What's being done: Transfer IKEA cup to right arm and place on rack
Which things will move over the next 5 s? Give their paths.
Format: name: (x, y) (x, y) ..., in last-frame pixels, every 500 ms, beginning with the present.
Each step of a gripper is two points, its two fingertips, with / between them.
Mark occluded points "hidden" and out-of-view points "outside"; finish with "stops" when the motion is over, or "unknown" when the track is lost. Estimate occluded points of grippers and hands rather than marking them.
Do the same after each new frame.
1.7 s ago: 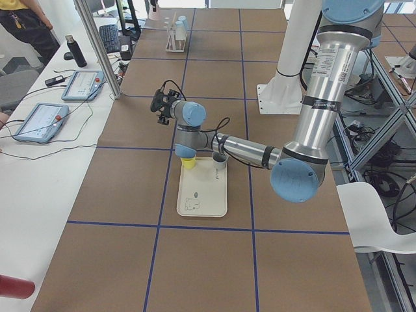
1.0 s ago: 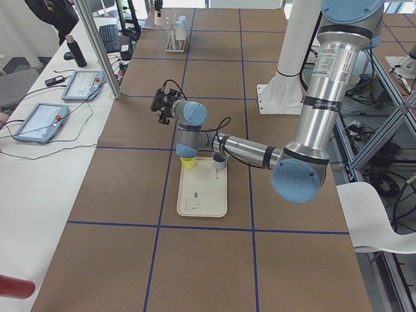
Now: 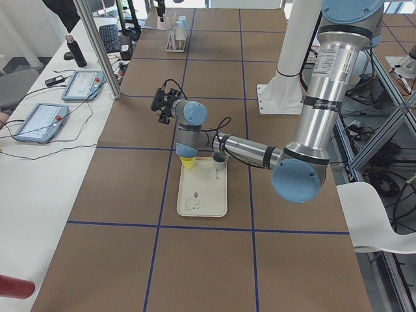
pink cup: (162, 23) (164, 26) (165, 29) stops
robot's left gripper: (159, 114)/(166, 96) (160, 114)/(167, 96) (161, 115)/(168, 97) (158, 133)/(168, 117) (161, 163)/(172, 149) (180, 170)/(189, 154) (196, 172)/(204, 156) (215, 163)/(219, 146) (219, 166)/(222, 150) (219, 170)/(221, 155) (220, 166)/(221, 163)
robot's right gripper: (164, 23)/(166, 19) (167, 27)/(169, 23) (169, 27)/(170, 23) (169, 24)/(171, 19) (177, 20)/(180, 16) (181, 22)/(183, 17) (183, 22)/(185, 18) stops

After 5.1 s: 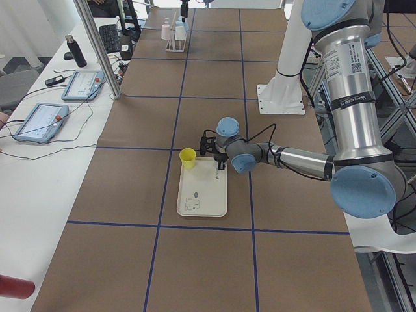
grey cup: (220, 161) hidden hidden hidden hidden (201, 51) (205, 47) (210, 42) (216, 36) stops
robot's left gripper: (220, 166)/(220, 164) (216, 154)/(217, 154) (206, 126)/(206, 126) (203, 89)/(203, 88) (203, 64)/(203, 64) (202, 60)/(202, 59) (204, 60)/(204, 60) (211, 53)/(211, 53) (219, 45)/(219, 44) (221, 42)/(221, 41) (222, 40)/(222, 40)
robot's right gripper: (185, 23)/(187, 19) (185, 24)/(187, 19) (187, 29)/(188, 25) (192, 36)/(194, 36) (196, 36)/(200, 41) (202, 35)/(206, 43) (206, 31)/(210, 42) (208, 23)/(214, 37) (210, 23)/(216, 38) (212, 23)/(219, 38) (213, 23)/(220, 38)

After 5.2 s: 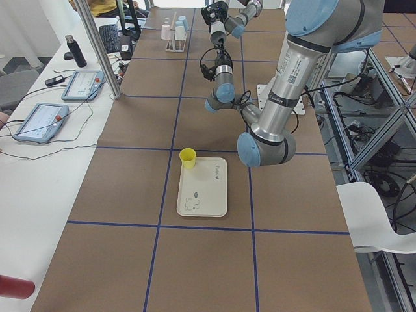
grey cup: (218, 33) (218, 33) (218, 33) (214, 34) (206, 36) (198, 39) (187, 35) (173, 27) (160, 19) (155, 10) (158, 11)
robot's left gripper: (221, 40)/(221, 40) (221, 41)/(221, 40) (222, 41)/(221, 40) (224, 46)/(218, 37) (220, 54)/(215, 42) (203, 61)/(199, 47) (194, 68)/(192, 54) (193, 74)/(193, 58) (193, 77)/(192, 62) stops
robot's right gripper: (213, 24)/(220, 39) (214, 24)/(220, 39) (215, 27)/(220, 38) (214, 27)/(219, 38) (211, 26)/(216, 37) (199, 32)/(202, 41) (189, 37)/(190, 42) (174, 33)/(175, 32) (161, 18)/(163, 15) (156, 9)/(157, 6) (160, 10)/(161, 6)

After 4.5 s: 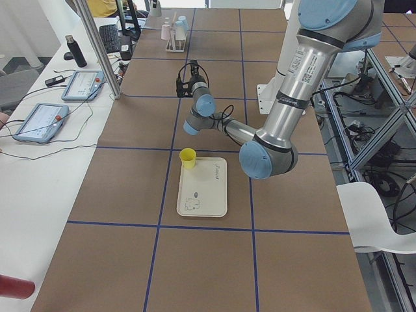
grey cup: (155, 10) (158, 11) (161, 13) (163, 15) (164, 17) (165, 18) (166, 20) (167, 21) stops
robot's right gripper: (156, 9)/(157, 6) (160, 10)/(161, 6) (162, 12)/(163, 8) (164, 14)/(164, 10) (165, 16)/(165, 12) (166, 17)/(166, 13) (166, 18)/(167, 14) (168, 20)/(168, 16) stops

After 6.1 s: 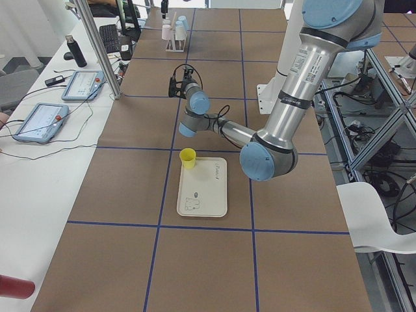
yellow cup: (188, 159) (188, 159) (188, 159) hidden hidden (188, 159) (188, 159) (188, 159) (188, 157) (188, 155) (189, 148)
robot's left gripper: (182, 86)/(185, 70) (164, 109)/(170, 94) (153, 136)/(163, 122) (159, 158)/(167, 144) (166, 164)/(173, 149) (173, 167)/(179, 151) (178, 167)/(184, 152) (181, 168)/(187, 153) (183, 169)/(189, 156) (185, 165)/(187, 161) (186, 156)/(186, 155)
robot's right gripper: (166, 20)/(168, 15) (173, 25)/(175, 20) (175, 28)/(178, 23) (176, 28)/(178, 24) (177, 28)/(180, 23) stops

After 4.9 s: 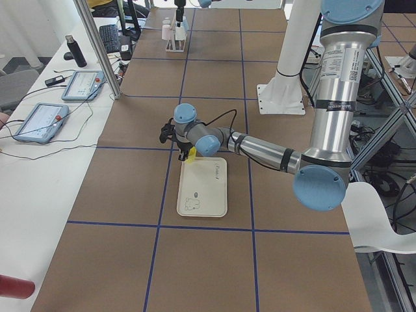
yellow cup: (188, 153) (189, 122) (190, 92) (193, 73) (198, 58) (203, 48) (209, 45) (213, 43) (217, 41) (219, 40) (220, 39)
robot's left gripper: (186, 158)/(186, 157) (185, 133)/(185, 133) (188, 98)/(188, 97) (196, 71)/(196, 71) (199, 59)/(199, 59) (205, 56)/(205, 56) (211, 54)/(211, 54) (215, 51)/(215, 50) (220, 51)/(220, 50) (222, 49)/(222, 48) (223, 47)/(222, 47)
robot's right gripper: (180, 28)/(182, 23) (181, 30)/(183, 25) (184, 35)/(187, 32) (184, 36)/(189, 35) (191, 31)/(197, 37) (200, 28)/(206, 39) (211, 26)/(216, 41) (215, 27)/(220, 43) stops

